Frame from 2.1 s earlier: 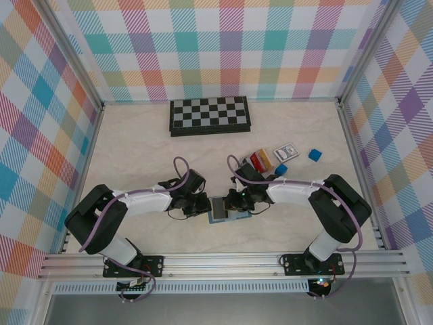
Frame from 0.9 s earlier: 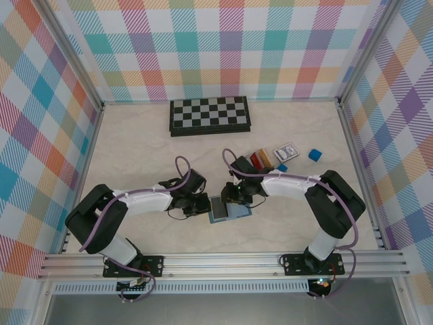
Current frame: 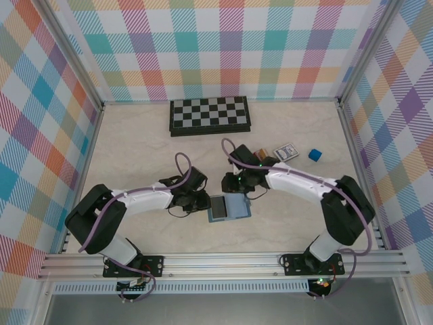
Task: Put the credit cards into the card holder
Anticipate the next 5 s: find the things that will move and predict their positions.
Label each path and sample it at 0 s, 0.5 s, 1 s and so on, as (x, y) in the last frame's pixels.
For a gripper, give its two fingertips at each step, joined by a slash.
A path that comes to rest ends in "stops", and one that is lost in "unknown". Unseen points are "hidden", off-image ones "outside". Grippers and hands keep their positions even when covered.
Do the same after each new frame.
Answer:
black credit card with chip: hidden (249, 173) (249, 173) (250, 172) (251, 171) (252, 169) (245, 161) (238, 162) (232, 170) (225, 179) (221, 200)
robot's left gripper: (204, 207)/(208, 206) (210, 188)/(217, 186) (212, 187)/(219, 185) (212, 187)/(220, 185) (212, 187)/(220, 185) (213, 188)/(220, 185) (213, 186)/(221, 182) (225, 169)/(230, 161) (231, 164)/(231, 163) (221, 179)/(221, 179) (217, 199)/(217, 199)
robot's right gripper: (225, 188)/(232, 188) (242, 165)/(251, 162) (245, 168)/(253, 164) (248, 166)/(254, 163) (249, 164)/(252, 162) (250, 163)/(252, 162) (247, 158)/(247, 158) (243, 164)/(243, 164) (240, 159)/(240, 160) (240, 176)/(250, 180) (241, 200)/(255, 202)

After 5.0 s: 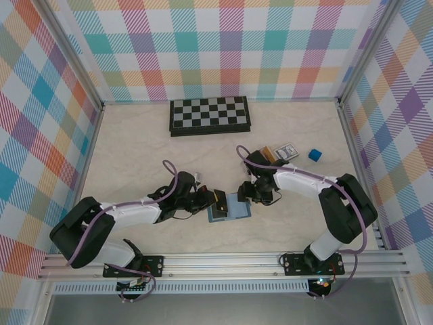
black credit card with chip: (221, 201) (223, 203) (224, 203) (225, 205) (230, 204) stops
robot's left gripper: (217, 200)/(217, 200) (220, 202)/(220, 202) (221, 203)/(221, 203) (220, 207)/(220, 207) (224, 205)/(224, 205) (231, 204)/(232, 204) (219, 203)/(230, 199) (201, 206)/(215, 201) (203, 208)/(215, 203) (214, 198)/(221, 194) (230, 198)/(237, 195)
robot's right gripper: (242, 200)/(255, 201) (246, 202)/(251, 202) (248, 202)/(250, 202) (247, 202)/(250, 202) (247, 202)/(249, 202) (246, 202)/(248, 202) (248, 202)/(253, 203) (254, 202)/(259, 202) (252, 201)/(254, 201) stops

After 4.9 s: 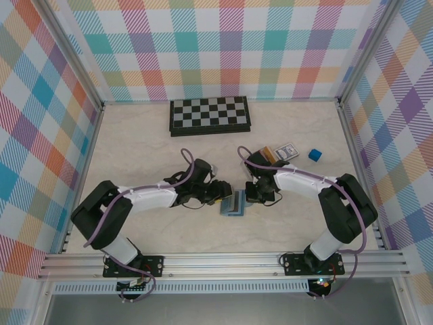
robot's right gripper: (250, 201)/(252, 201) (254, 197)/(258, 198) (251, 199)/(256, 200) (246, 199)/(254, 201) (245, 198)/(254, 200) (243, 199)/(252, 200) (248, 200)/(252, 200) (250, 199)/(252, 200) (246, 198)/(246, 198) (239, 197)/(239, 197) (237, 200)/(237, 200)

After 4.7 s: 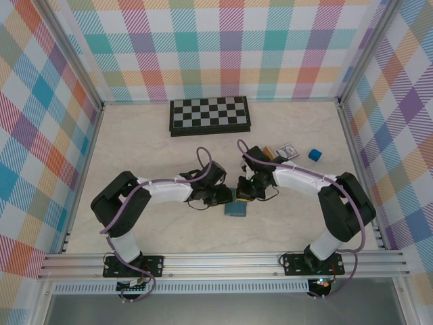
robot's left gripper: (226, 201)/(230, 200) (227, 201)/(231, 200) (227, 201)/(230, 201) (228, 201)/(230, 201) (227, 201)/(229, 201) (229, 201)/(230, 201) (229, 201)/(230, 201) (228, 201)/(231, 201) (181, 174)/(200, 170) (121, 178)/(145, 172) (133, 162)/(156, 159)
robot's right gripper: (238, 198)/(238, 198) (237, 200)/(237, 200) (236, 201)/(236, 201) (235, 201)/(235, 201) (233, 202)/(233, 202) (236, 198)/(236, 198) (236, 200)/(236, 200) (236, 200)/(237, 200) (285, 161)/(310, 167) (288, 170)/(310, 170) (291, 158)/(312, 159)

